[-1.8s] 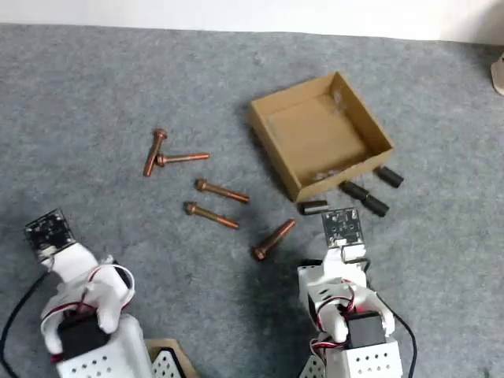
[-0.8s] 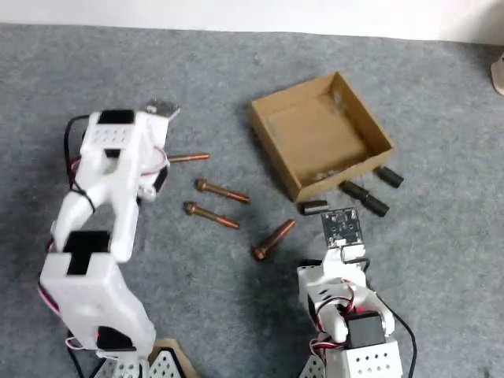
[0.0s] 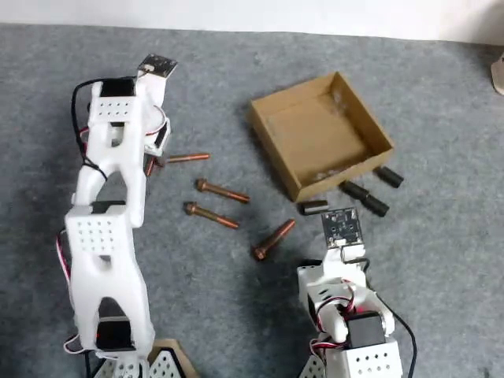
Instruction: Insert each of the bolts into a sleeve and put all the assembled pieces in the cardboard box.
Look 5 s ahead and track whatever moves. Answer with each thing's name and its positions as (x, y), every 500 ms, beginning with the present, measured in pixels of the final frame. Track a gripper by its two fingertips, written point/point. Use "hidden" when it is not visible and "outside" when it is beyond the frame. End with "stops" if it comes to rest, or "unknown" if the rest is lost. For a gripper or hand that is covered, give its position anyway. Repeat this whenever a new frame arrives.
copper bolt: (155, 152) hidden hidden hidden hidden (128, 207) (126, 217) (124, 222) (122, 224) hidden (135, 209)
black sleeve: (354, 190) (354, 190) (354, 190) (354, 190) hidden (354, 190) hidden hidden hidden hidden (312, 195)
left gripper: (139, 146)/(154, 152) (143, 146)/(153, 149) (134, 151)/(143, 154) (125, 155)/(134, 157) (125, 171)/(133, 172) (124, 196)/(133, 198) (123, 206)/(132, 208) (120, 211)/(129, 212) (118, 212)/(127, 212) (120, 211)/(130, 212) (126, 200)/(136, 201)
right gripper: (321, 263)/(328, 261) (320, 260)/(328, 258) (331, 260)/(340, 256) (342, 249)/(355, 242) (346, 221)/(363, 209) (349, 202)/(368, 187) (351, 197)/(366, 182) (353, 193)/(364, 180) (349, 197)/(360, 187) (334, 202)/(346, 194) (309, 200)/(324, 191)

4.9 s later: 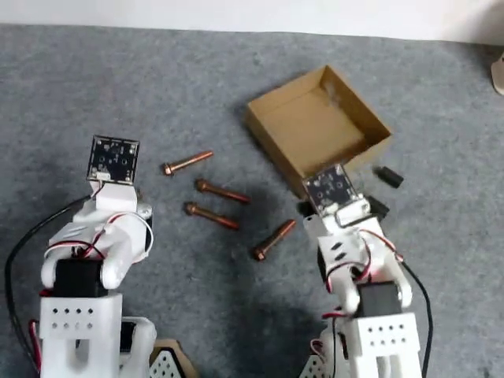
copper bolt: hidden (187, 192) (230, 180) (238, 172) (245, 176) (255, 190) (265, 207) (275, 224) (277, 232) hidden hidden
black sleeve: hidden (302, 202) (282, 214) (273, 218) (273, 219) hidden hidden hidden (278, 233) hidden hidden
left gripper: (124, 209)/(133, 210) (178, 173)/(189, 172) (218, 163)/(230, 159) (225, 156)/(236, 150) (231, 160)/(243, 154) (240, 174)/(253, 171) (250, 191)/(264, 190) (259, 207)/(275, 209) (232, 206)/(286, 225) (201, 211)/(269, 228) (168, 217)/(244, 227)
right gripper: (317, 204)/(331, 197) (291, 199)/(308, 192) (270, 207)/(288, 202) (261, 211)/(279, 205) (261, 212)/(279, 205) (261, 214)/(279, 207) (261, 217)/(278, 210) (261, 220)/(278, 212) (259, 220)/(278, 212) (273, 201)/(290, 193) (290, 177)/(305, 169)

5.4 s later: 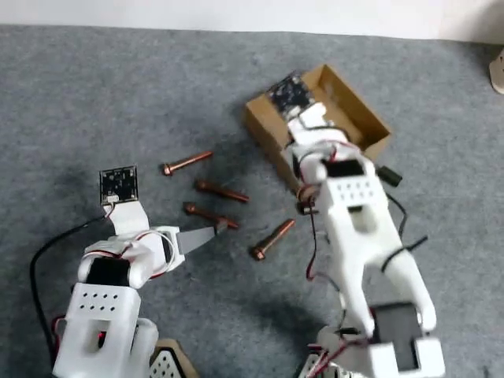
black sleeve: (389, 176) hidden hidden hidden hidden hidden hidden hidden hidden hidden (328, 228)
left gripper: (142, 222)/(224, 226) (142, 223)/(224, 227) (142, 223)/(224, 228) (142, 223)/(224, 228) (142, 223)/(224, 228) (142, 223)/(224, 228) (140, 222)/(214, 225) (142, 221)/(199, 222) (149, 221)/(195, 227) (153, 225)/(181, 235) (172, 220)/(192, 232)
right gripper: (303, 158)/(317, 150) (313, 157)/(334, 147) (331, 158)/(357, 147) (373, 168)/(396, 156) (380, 181)/(400, 165) (383, 183)/(395, 169) (388, 177)/(400, 167) (383, 181)/(397, 175) (358, 204)/(372, 199) (334, 216)/(349, 214) (317, 226)/(335, 223)

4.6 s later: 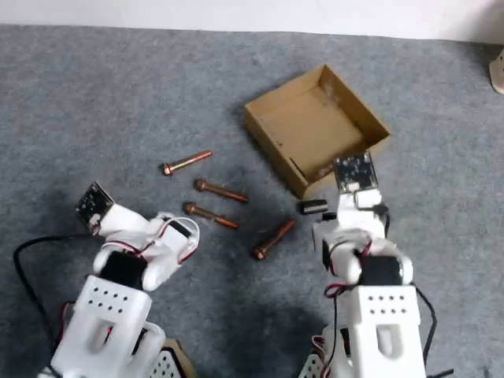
copper bolt: (210, 216) (210, 216) (210, 216) (210, 215) (210, 215) (217, 231) (224, 238) (230, 211) (236, 183) (248, 185) (255, 196)
black sleeve: hidden (328, 228) (326, 227) (325, 230) (325, 232) (317, 230) (308, 229) (294, 227) (280, 226) (268, 226) (268, 225)
left gripper: (154, 225)/(178, 236) (175, 217)/(194, 229) (185, 204)/(199, 218) (194, 203)/(192, 218) (199, 206)/(196, 216) (207, 220)/(211, 223) (213, 226)/(225, 222) (217, 197)/(230, 192) (221, 168)/(236, 162) (234, 168)/(249, 162) (241, 178)/(256, 174)
right gripper: (329, 219)/(345, 217) (317, 226)/(335, 223) (316, 226)/(334, 222) (315, 229)/(332, 225) (315, 231)/(332, 227) (306, 230)/(324, 225) (296, 229)/(315, 223) (282, 225)/(300, 219) (267, 221)/(286, 214) (255, 221)/(274, 213) (254, 220)/(273, 211)

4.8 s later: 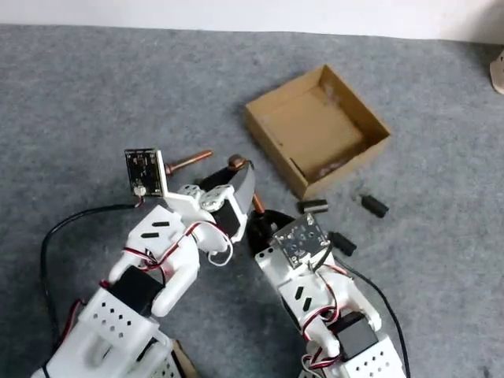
copper bolt: (249, 186) (265, 210) (267, 214) (268, 218) (276, 214) (287, 205) (299, 195) hidden hidden hidden (331, 134)
left gripper: (235, 168)/(250, 162) (251, 194)/(266, 191) (253, 198)/(267, 195) (254, 202)/(269, 198) (238, 205)/(265, 199) (211, 206)/(257, 197) (184, 207)/(250, 195) (173, 210)/(246, 194) stops
right gripper: (253, 220)/(272, 212) (257, 218)/(276, 210) (259, 218)/(278, 210) (261, 218)/(280, 210) (266, 212)/(285, 204) (274, 202)/(293, 194) (283, 192)/(300, 184) (288, 178)/(305, 169) (299, 167)/(314, 158) (297, 170)/(319, 156) (321, 163)/(348, 153)

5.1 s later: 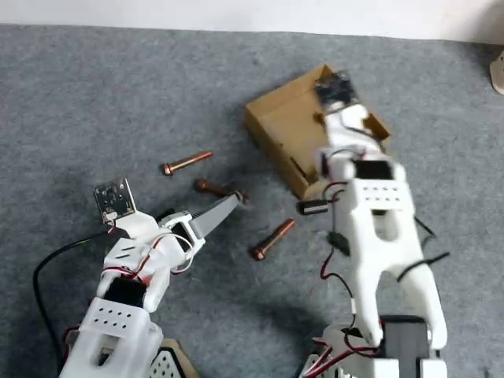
copper bolt: (331, 134) (342, 130) (328, 139) (305, 159) (300, 163) stops
black sleeve: hidden (344, 134) (331, 143) (310, 162) (304, 167) stops
left gripper: (173, 210)/(243, 196) (173, 210)/(243, 197) (173, 210)/(243, 198) (173, 210)/(243, 198) (173, 210)/(243, 198) (172, 211)/(243, 198) (167, 214)/(240, 194) (162, 211)/(236, 173) (158, 218)/(221, 172) (160, 224)/(215, 184) (177, 205)/(215, 178)
right gripper: (328, 161)/(355, 153) (375, 187)/(399, 177) (391, 201)/(413, 189) (374, 213)/(394, 197) (368, 213)/(382, 199) (366, 213)/(377, 203) (356, 215)/(371, 209) (335, 220)/(351, 216) (329, 225)/(345, 222) (328, 229)/(344, 226) (328, 230)/(343, 227)

